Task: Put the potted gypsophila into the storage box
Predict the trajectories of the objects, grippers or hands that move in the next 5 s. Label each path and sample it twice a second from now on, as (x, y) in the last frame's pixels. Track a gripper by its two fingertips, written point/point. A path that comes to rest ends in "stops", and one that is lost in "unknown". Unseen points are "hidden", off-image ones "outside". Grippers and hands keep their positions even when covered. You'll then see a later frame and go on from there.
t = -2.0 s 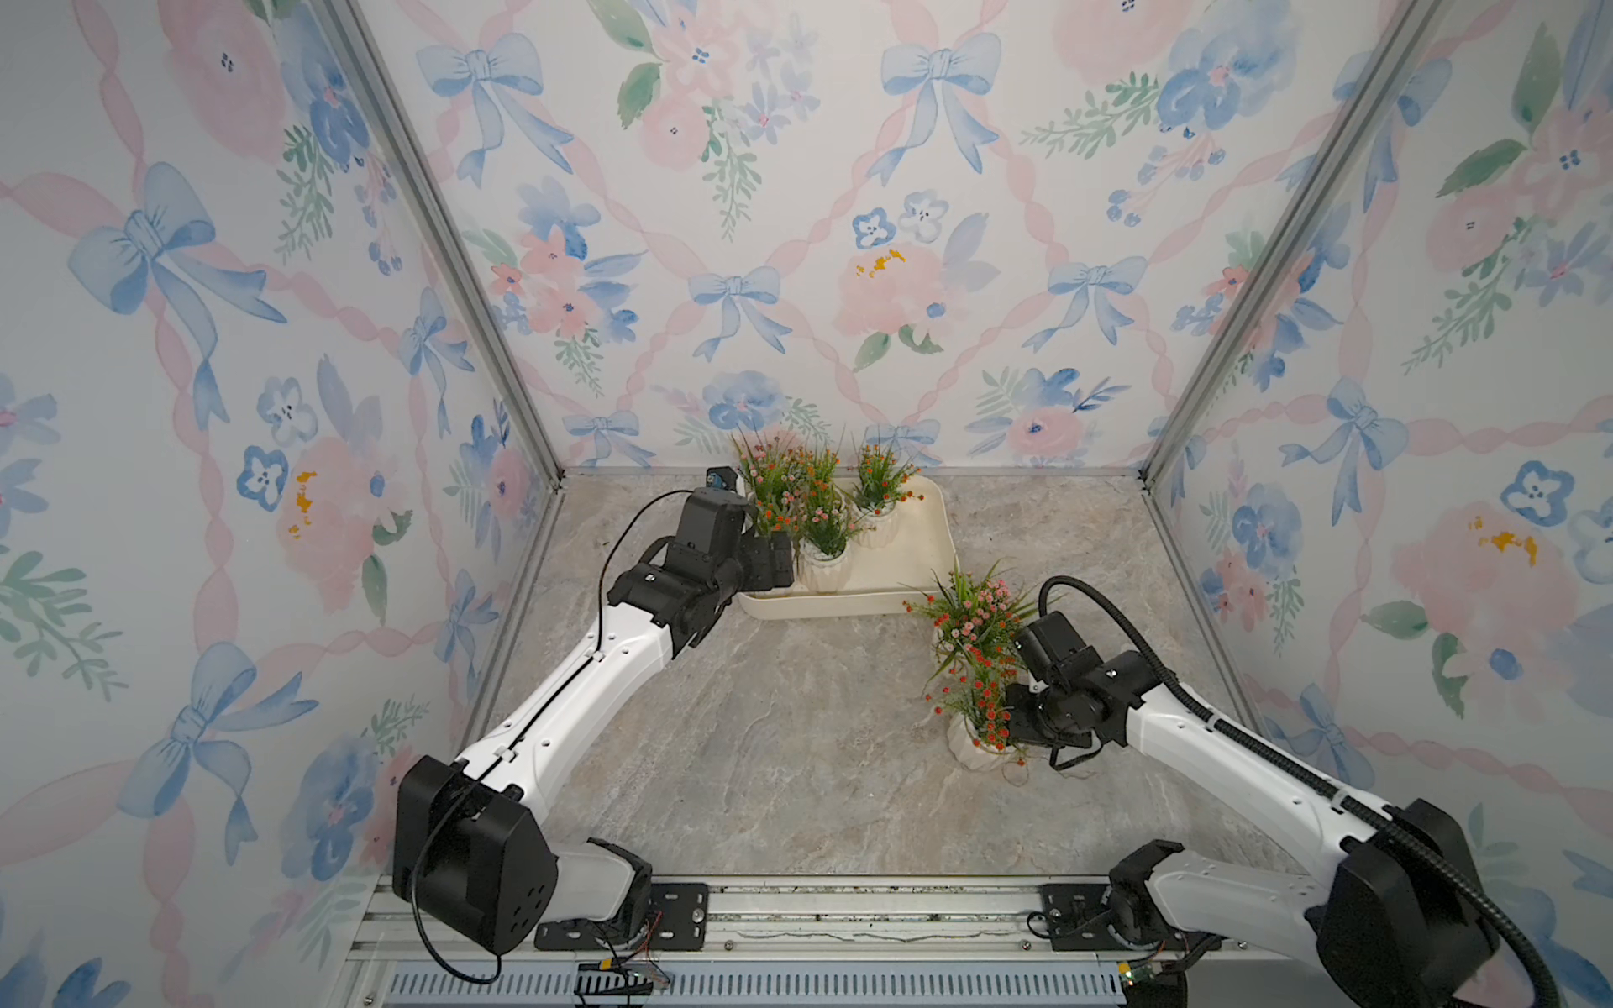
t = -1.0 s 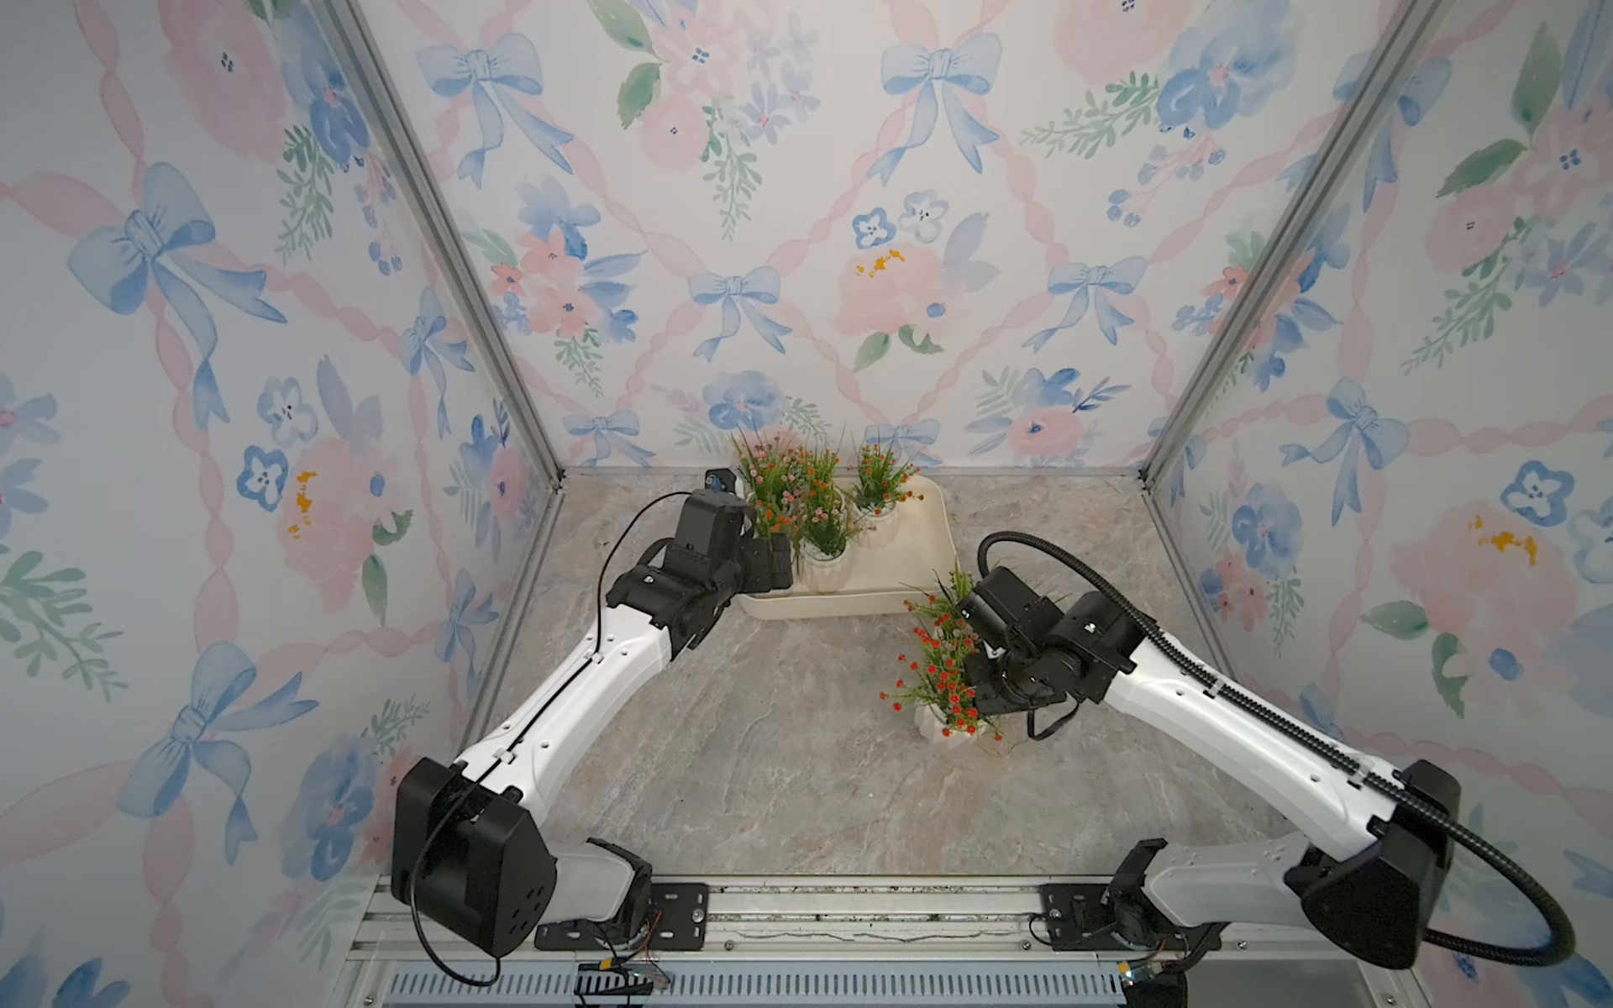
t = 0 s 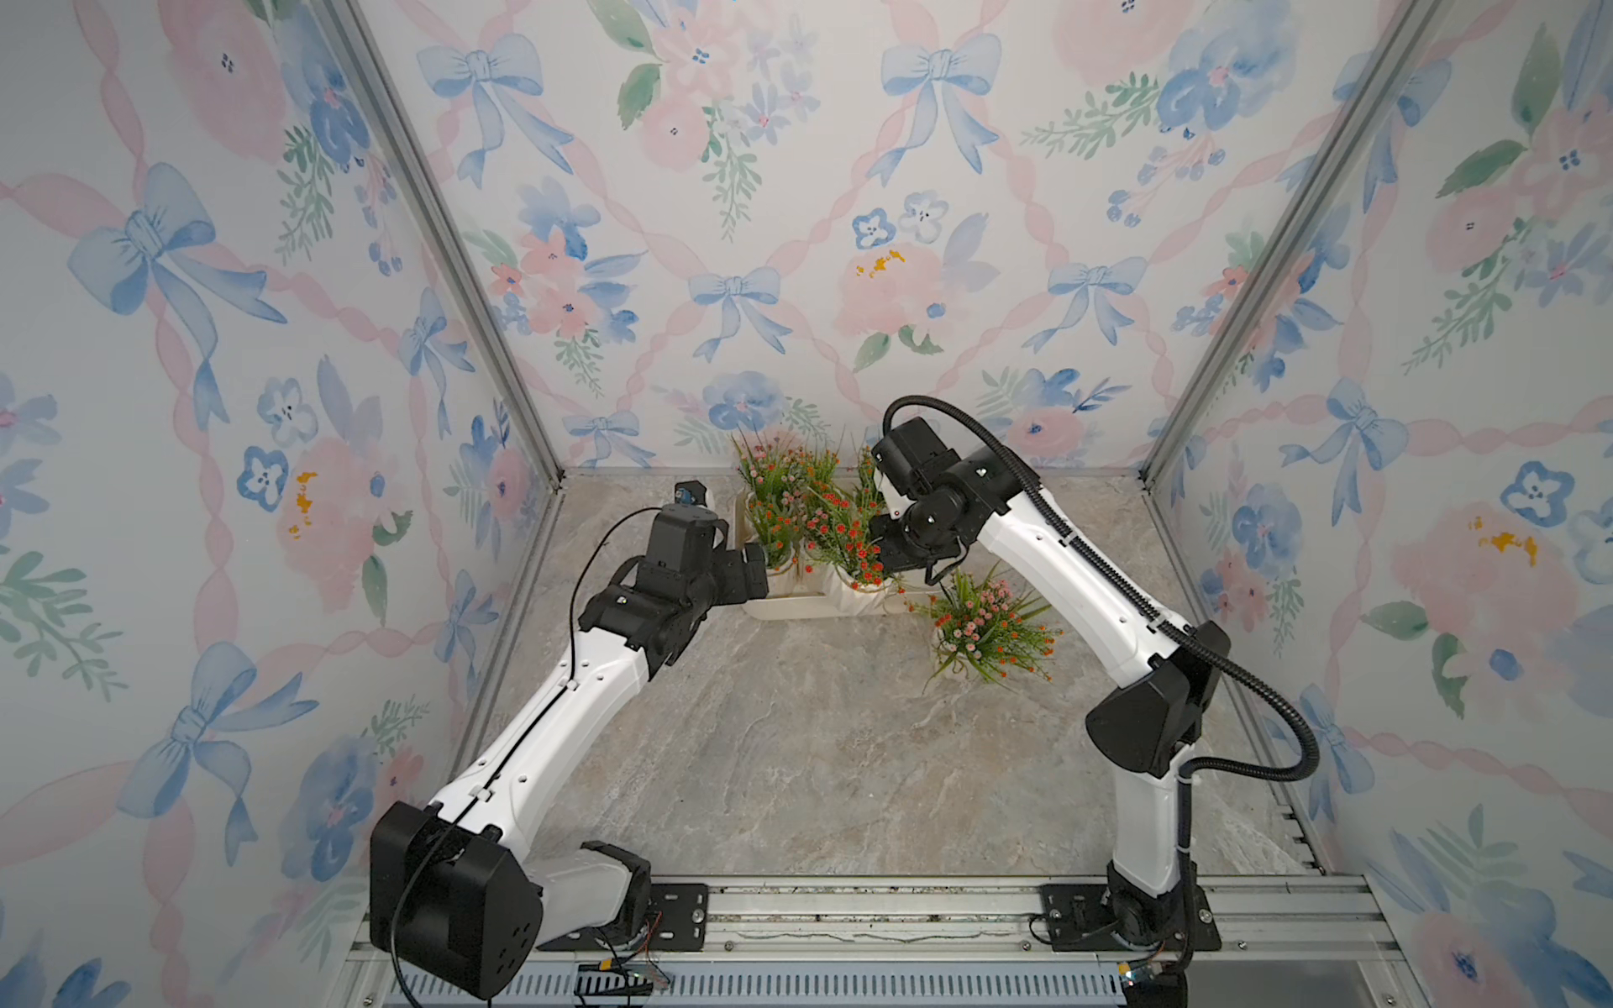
white pot with red-orange flowers: (854, 554) (887, 527) (877, 524) (882, 524) (884, 531) stops
robot's right gripper: (887, 557)/(894, 556) (913, 536)/(920, 536) (906, 536)/(913, 537) (910, 534)/(918, 535) (914, 545)/(921, 546) (903, 552)/(912, 553) (895, 551)/(904, 552) (886, 547)/(908, 550) (899, 541)/(929, 544) (928, 522)/(991, 528) (1056, 551)/(1124, 574)

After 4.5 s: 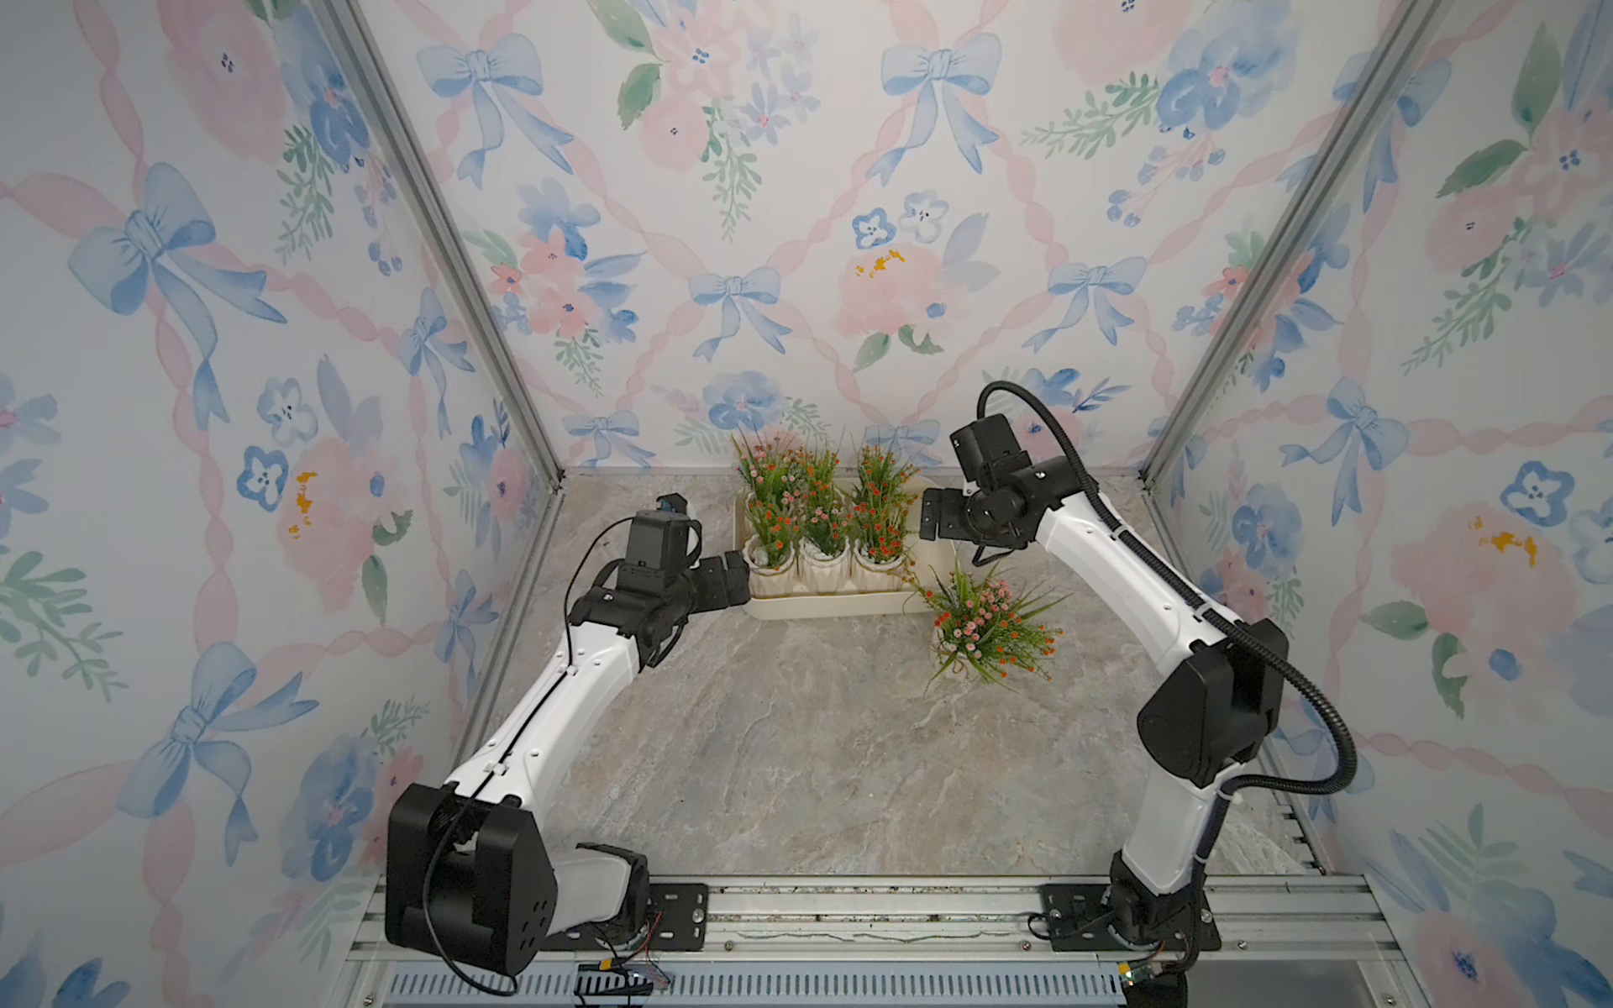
robot's left gripper: (686, 581)/(746, 569) (686, 579)/(746, 566) (753, 610)/(812, 607) (797, 646)/(857, 645) (815, 648)/(875, 648) (816, 648)/(875, 648) (802, 637)/(861, 634) (774, 637)/(833, 629) (759, 640)/(817, 630) stops
robot's right gripper: (928, 522)/(991, 528) (1056, 551)/(1124, 575) (1047, 620)/(1109, 642) (1008, 617)/(1063, 637) (992, 617)/(1044, 633) (985, 624)/(1032, 637) (979, 629)/(1010, 636) (976, 626)/(996, 628) stops

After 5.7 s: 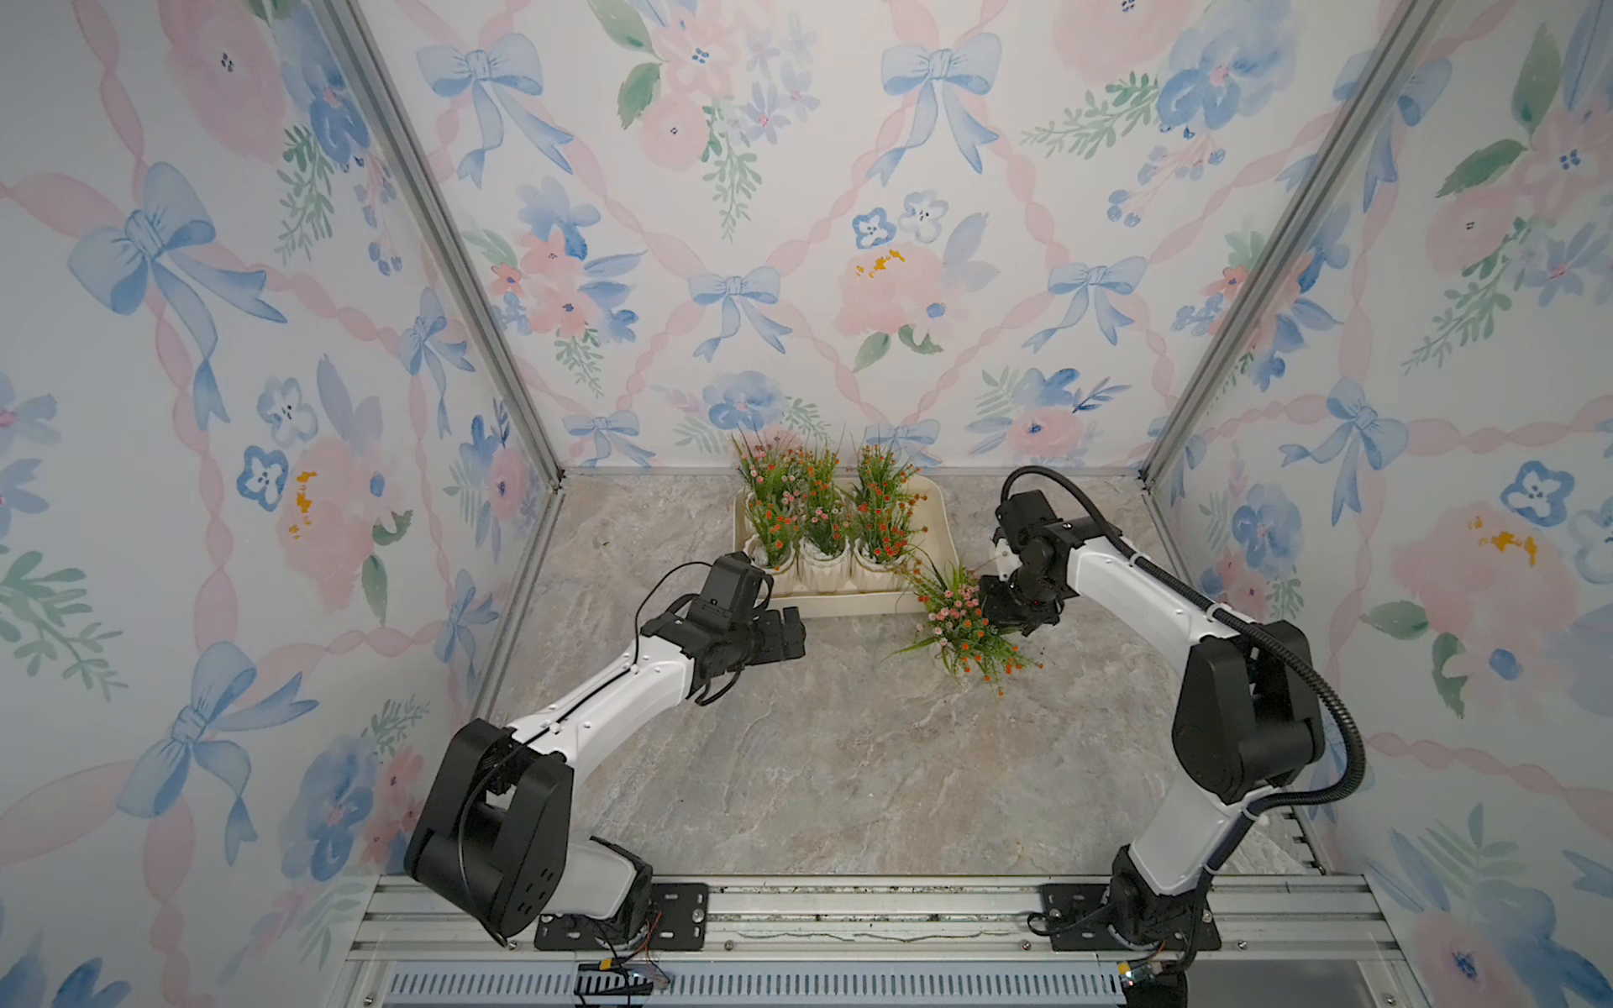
white pot with pink flowers: (963, 625) (963, 625) (963, 625) (964, 615) (971, 563) (968, 522) (951, 501) (942, 501) (933, 501) stops
robot's right gripper: (986, 625)/(997, 626) (984, 629)/(991, 630) (984, 629)/(990, 630) (986, 633)/(993, 633) (993, 595)/(999, 596) (989, 510)/(995, 511) (975, 506)/(981, 508) (956, 498)/(961, 500) stops

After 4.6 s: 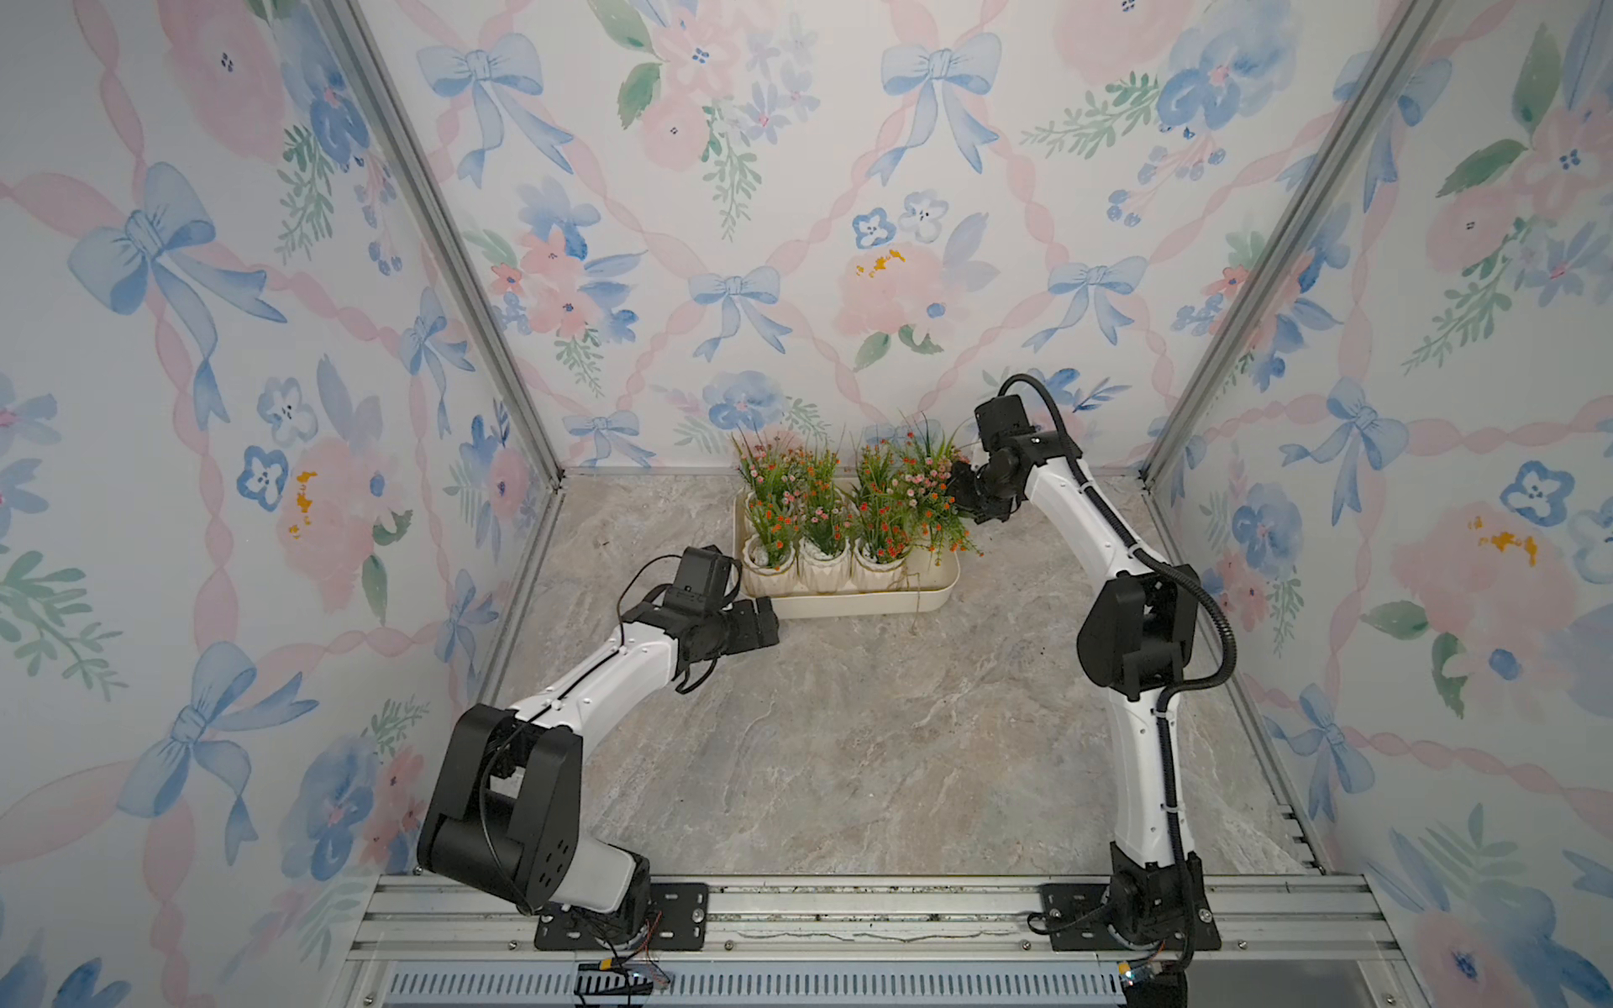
robot's left gripper: (719, 638)/(775, 624) (719, 638)/(775, 624) (720, 638)/(776, 624) (719, 639)/(775, 625) (719, 639)/(775, 625) (719, 634)/(775, 620) (710, 619)/(767, 604) (658, 595)/(714, 572) (626, 586)/(685, 558) (618, 587)/(680, 567) (612, 609)/(675, 596)
robot's right gripper: (947, 506)/(953, 508) (950, 509)/(955, 511) (945, 516)/(950, 517) (936, 529)/(942, 530) (929, 526)/(943, 529) (934, 515)/(963, 522) (988, 519)/(1029, 530) (1045, 552)/(1109, 571) (1084, 580)/(1156, 602) (1083, 598)/(1157, 607) (1040, 583)/(1104, 584)

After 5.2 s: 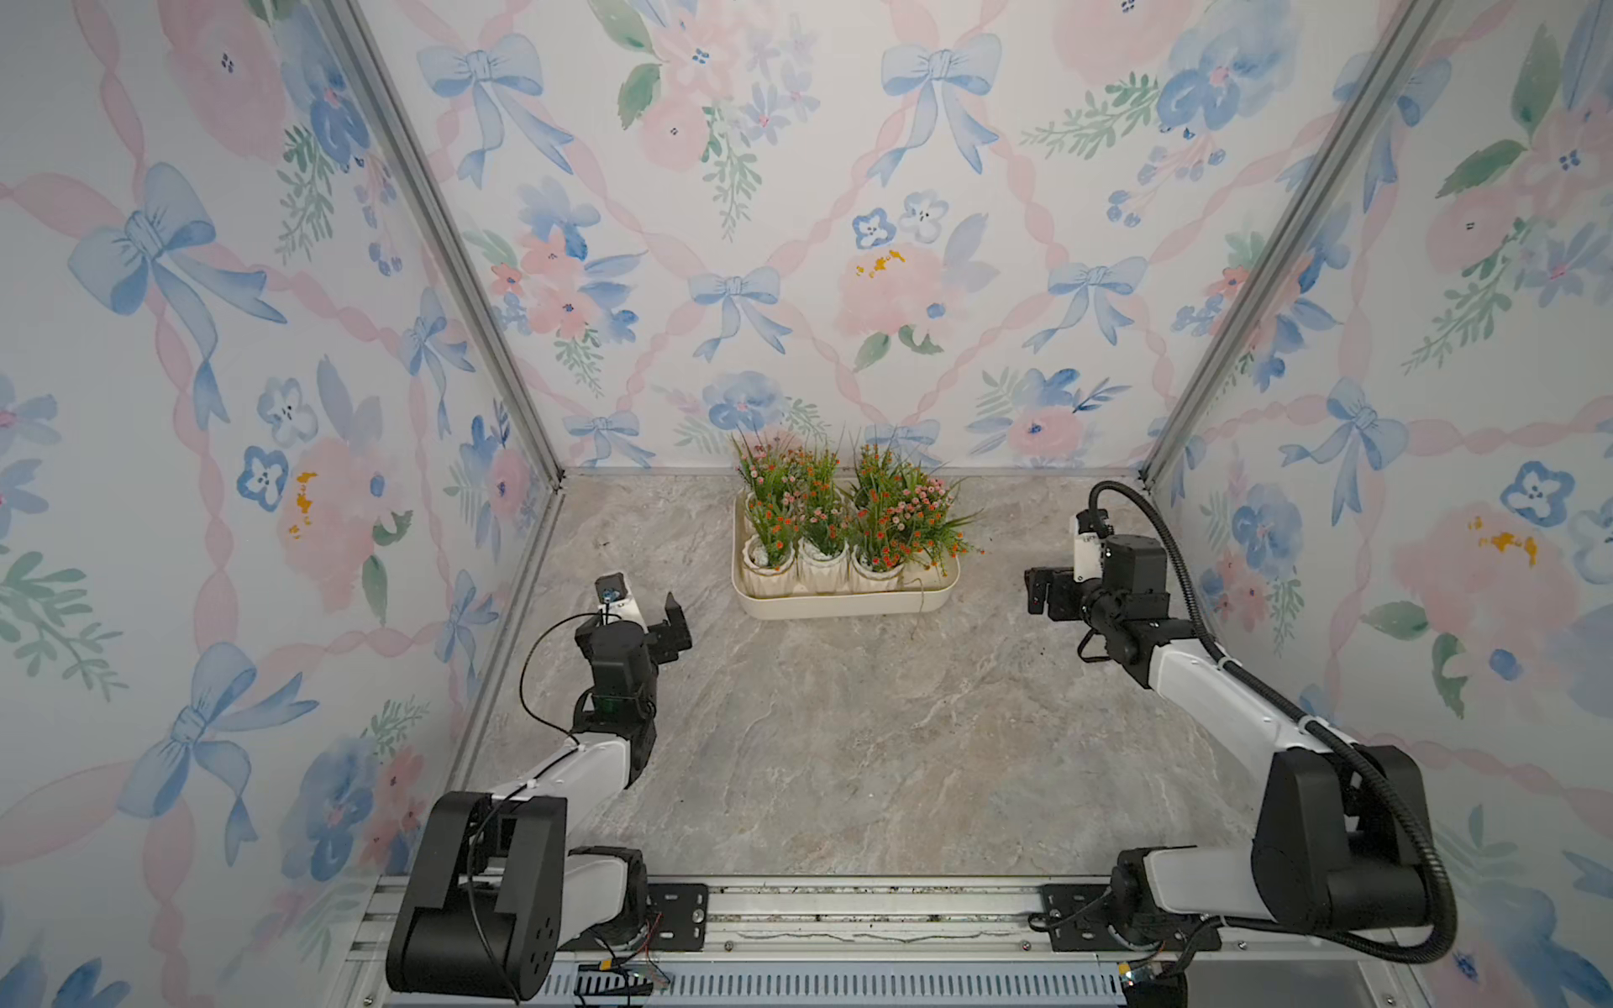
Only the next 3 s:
robot's right gripper: (1027, 575)/(1088, 573) (1049, 604)/(1112, 604) (1057, 631)/(1120, 633) (1060, 622)/(1124, 626) (1039, 621)/(1101, 622) stops

